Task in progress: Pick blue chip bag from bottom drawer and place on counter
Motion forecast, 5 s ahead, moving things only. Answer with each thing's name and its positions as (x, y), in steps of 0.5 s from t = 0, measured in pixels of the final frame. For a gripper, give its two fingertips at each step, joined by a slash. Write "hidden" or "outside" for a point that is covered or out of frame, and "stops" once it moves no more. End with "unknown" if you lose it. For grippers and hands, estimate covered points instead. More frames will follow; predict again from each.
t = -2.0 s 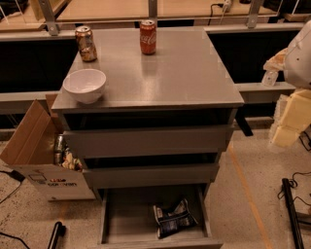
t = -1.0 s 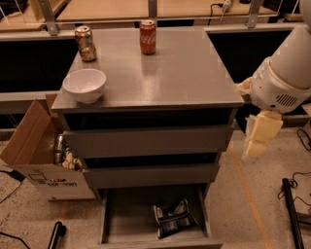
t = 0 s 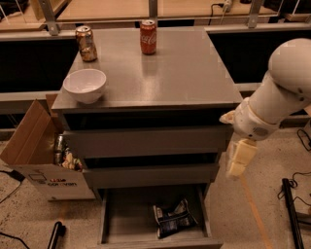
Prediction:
robot gripper: (220, 119)/(231, 177) (215, 139)/(222, 193) (212, 152)/(219, 205) (206, 159)/(212, 209) (201, 170)/(208, 218) (195, 178)/(204, 224) (188, 180)/(198, 227) (183, 183)/(192, 228) (178, 187)/(189, 230) (174, 190)/(186, 232) (172, 200)/(183, 234)

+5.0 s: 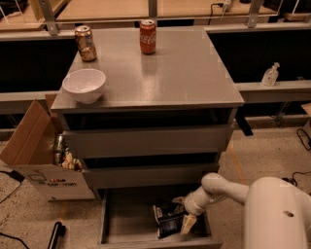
blue chip bag: (174, 218) (174, 218) (174, 218) (175, 223) (177, 225) (178, 225) (178, 225) (178, 225) (178, 225) (177, 220) (173, 209)
robot gripper: (172, 200)/(183, 234) (172, 205)/(180, 238) (171, 206)/(179, 239) (171, 216)/(178, 240) (172, 217)/(176, 235) (172, 212)/(176, 232) (170, 201)/(179, 238) (170, 213)/(175, 234) (171, 220)/(173, 228) (172, 216)/(173, 220) (172, 206)/(173, 210)

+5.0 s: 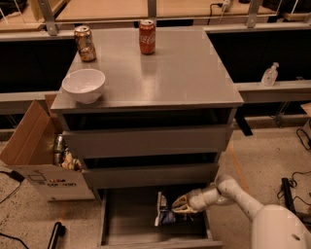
blue chip bag: (173, 209) (177, 202) (182, 201) (183, 199) (186, 196) (191, 182) (190, 158) (190, 132) (191, 117) (192, 101) (192, 80)
robot gripper: (172, 206)/(173, 210) (179, 200)/(179, 204) (184, 198)/(185, 203) (185, 197)/(186, 202) (190, 195)/(190, 199) (196, 180)/(197, 186) (196, 157)/(197, 163) (195, 129)/(197, 135) (195, 112)/(197, 119) (196, 96)/(198, 102) (194, 74)/(197, 81)

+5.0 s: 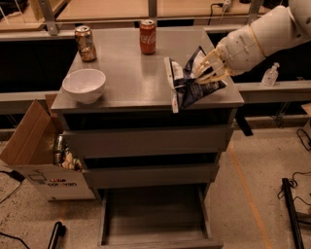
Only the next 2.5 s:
blue chip bag: (192, 80) (188, 67) (184, 60) (181, 60) (178, 68) (176, 76)
robot gripper: (194, 74)/(197, 81) (186, 63)/(188, 69) (180, 54)/(182, 61) (179, 54)/(181, 60) (173, 42)/(185, 71) (169, 30)/(190, 81)

